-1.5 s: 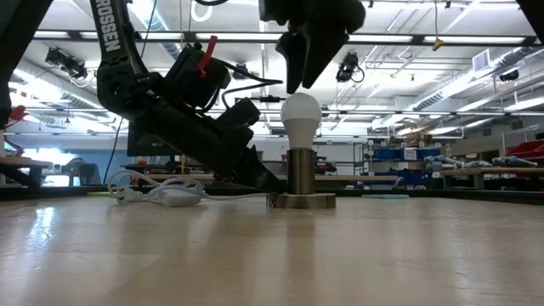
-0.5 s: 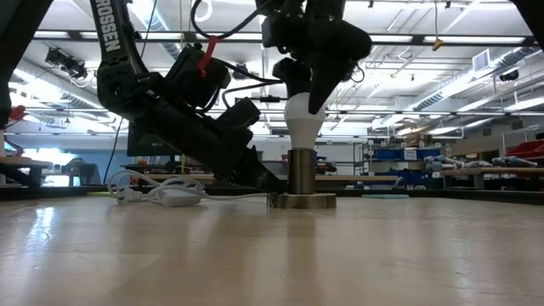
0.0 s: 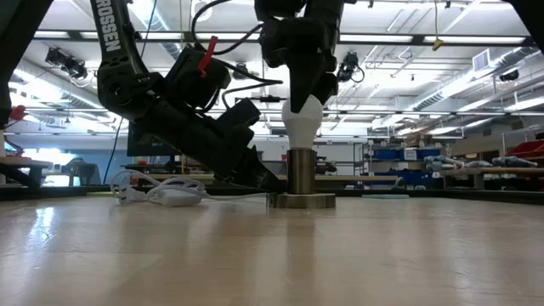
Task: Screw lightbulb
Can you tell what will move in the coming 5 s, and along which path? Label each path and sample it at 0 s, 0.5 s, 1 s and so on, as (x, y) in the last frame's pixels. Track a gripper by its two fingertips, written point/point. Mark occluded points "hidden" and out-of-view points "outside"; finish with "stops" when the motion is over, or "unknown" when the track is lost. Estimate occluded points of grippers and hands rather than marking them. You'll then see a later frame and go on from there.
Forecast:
robot's right gripper: (295, 111)/(304, 125) (307, 102)/(281, 104) (318, 126)/(287, 126) (298, 124)/(299, 131) (299, 119)/(290, 127) (316, 129)/(291, 124) (325, 126)/(302, 124) (305, 100)/(288, 104) (308, 103)/(286, 108) (308, 113)/(290, 118) (289, 110)/(299, 122)

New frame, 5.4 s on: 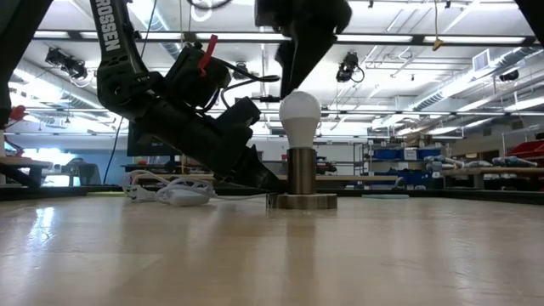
white power cord with switch: (174, 190) (174, 190) (174, 190) (179, 190) (181, 190) (182, 190) (185, 190) (188, 190) stops
robot's right gripper: (294, 86)/(281, 97) (309, 106)/(280, 107) (310, 110)/(286, 111) (293, 101)/(303, 115) (301, 89)/(282, 94) (320, 120)/(288, 121) (301, 118)/(305, 126) (302, 97)/(294, 106) (312, 104)/(283, 109) (297, 103)/(291, 113) (289, 83)/(290, 99)

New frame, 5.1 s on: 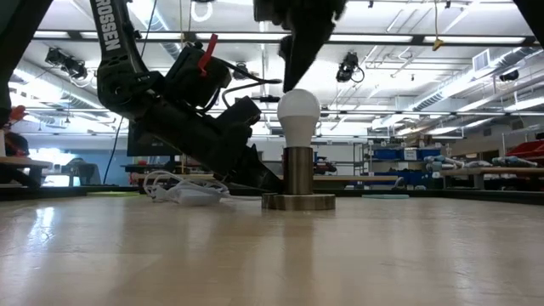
white power cord with switch: (190, 190) (190, 190) (190, 190) (205, 190) stops
robot's right gripper: (293, 80)/(285, 92) (312, 100)/(283, 105) (306, 113)/(287, 117) (295, 101)/(300, 116) (297, 90)/(280, 99) (297, 99)/(282, 110) (277, 98)/(289, 112) (295, 70)/(276, 80) (305, 105)/(279, 109) (284, 95)/(296, 112) (294, 82)/(281, 93)

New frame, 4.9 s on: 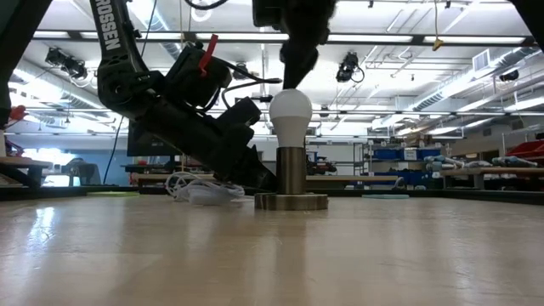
robot's right gripper: (289, 79)/(285, 94) (295, 88)/(272, 93) (300, 102)/(274, 105) (286, 97)/(291, 111) (277, 69)/(270, 83) (292, 70)/(274, 78) (303, 91)/(281, 98) (297, 105)/(281, 110) (286, 103)/(291, 113) (298, 95)/(277, 104) (289, 97)/(276, 108)

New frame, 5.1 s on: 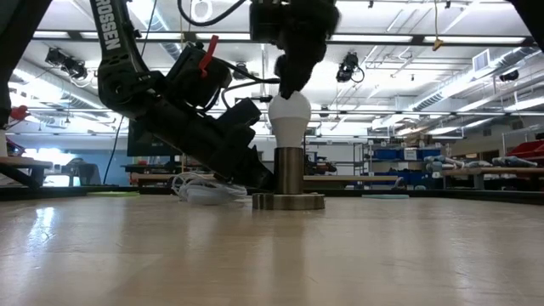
white lightbulb: (289, 119) (288, 118) (287, 118) (287, 119) (286, 119) (284, 119) (282, 120) stops
metal lamp base with socket: (288, 181) (287, 181) (287, 181) (287, 181) (285, 181) (283, 181) (281, 181) stops
robot's left gripper: (279, 197)/(279, 197) (279, 198)/(279, 198) (278, 199)/(278, 199) (278, 199)/(278, 199) (278, 199)/(278, 199) (278, 199)/(278, 199) (277, 200)/(277, 200) (278, 198)/(278, 198) (274, 189)/(274, 189) (274, 187)/(275, 187) (269, 170)/(269, 170)
robot's right gripper: (284, 96)/(280, 109) (276, 85)/(280, 97) (296, 99)/(275, 104) (285, 105)/(283, 113) (274, 86)/(279, 98) (295, 104)/(277, 110) (275, 101)/(286, 115) (283, 73)/(289, 86) (293, 79)/(293, 80) (295, 77)/(295, 77) (314, 65)/(314, 65)

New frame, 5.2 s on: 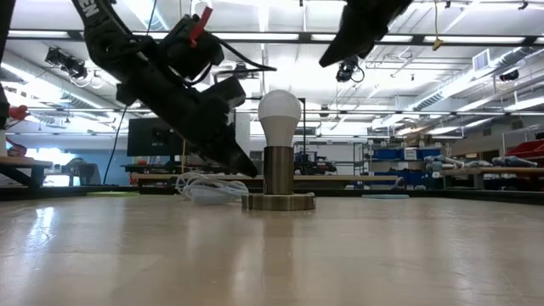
white lightbulb: (279, 118) (282, 118) (296, 117) (300, 117) stops
metal lamp base with socket: (279, 181) (282, 181) (295, 181) (300, 181) stops
robot's left gripper: (258, 173)/(258, 172) (260, 137)/(260, 137) (273, 105)/(273, 105) (248, 105)/(248, 105) (204, 97)/(204, 97) (192, 89)/(192, 89) (194, 83)/(194, 83) (196, 81)/(196, 80) (199, 73)/(199, 72) (199, 102)/(199, 102) (227, 121)/(227, 114)
robot's right gripper: (321, 65)/(321, 65) (337, 67)/(337, 67) (343, 60)/(343, 60) (339, 70)/(339, 71) (344, 57)/(343, 57) (350, 55)/(350, 55) (344, 55)/(344, 55) (341, 54)/(341, 54) (338, 44)/(337, 44) stops

